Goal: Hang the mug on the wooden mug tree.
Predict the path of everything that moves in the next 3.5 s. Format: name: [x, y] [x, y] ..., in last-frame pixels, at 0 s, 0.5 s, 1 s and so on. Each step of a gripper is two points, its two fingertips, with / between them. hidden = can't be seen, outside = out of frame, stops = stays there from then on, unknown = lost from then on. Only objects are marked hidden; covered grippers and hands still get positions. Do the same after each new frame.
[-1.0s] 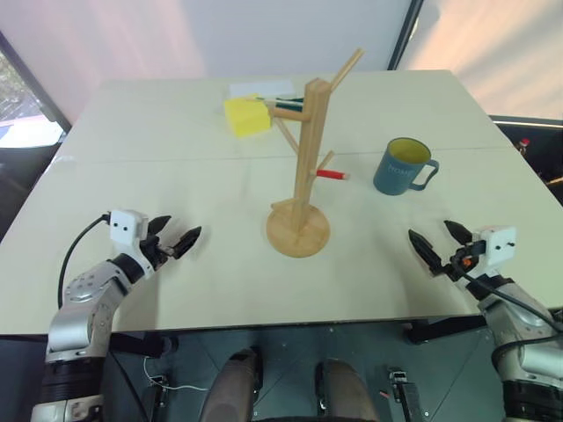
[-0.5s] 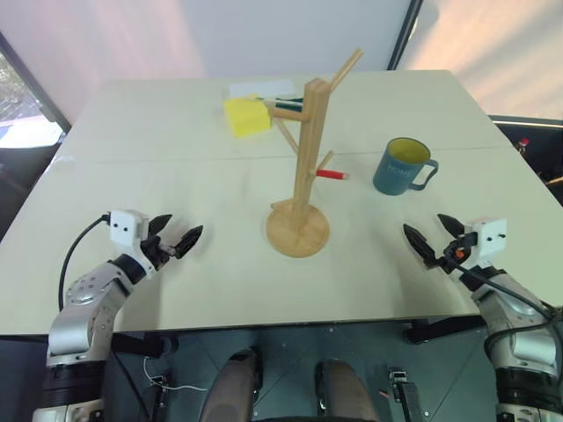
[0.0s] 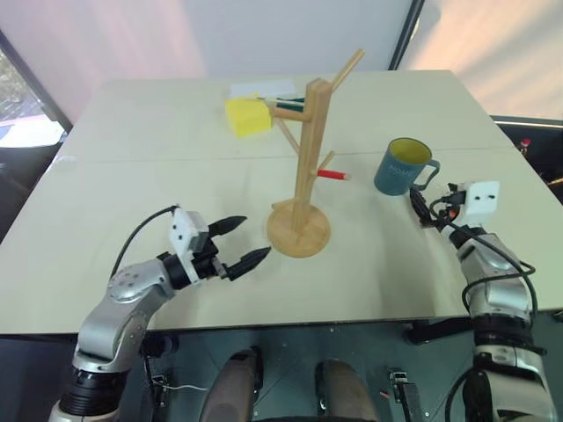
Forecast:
blue mug with green interior: [405, 166] [399, 165] [396, 164] [395, 166] [384, 187] [365, 224] [351, 209] [332, 212]
left gripper: [247, 217]/[271, 247] [267, 215]/[289, 251] [268, 212]/[291, 248] [268, 212]/[291, 247] [257, 208]/[280, 242] [229, 198]/[253, 228] [226, 186]/[250, 217] [245, 183]/[265, 222]
right gripper: [411, 187]/[449, 184] [415, 181]/[451, 179] [412, 179]/[444, 176] [406, 177]/[429, 172] [400, 186]/[408, 180] [383, 203]/[386, 195] [373, 184]/[375, 174] [352, 184]/[354, 175]

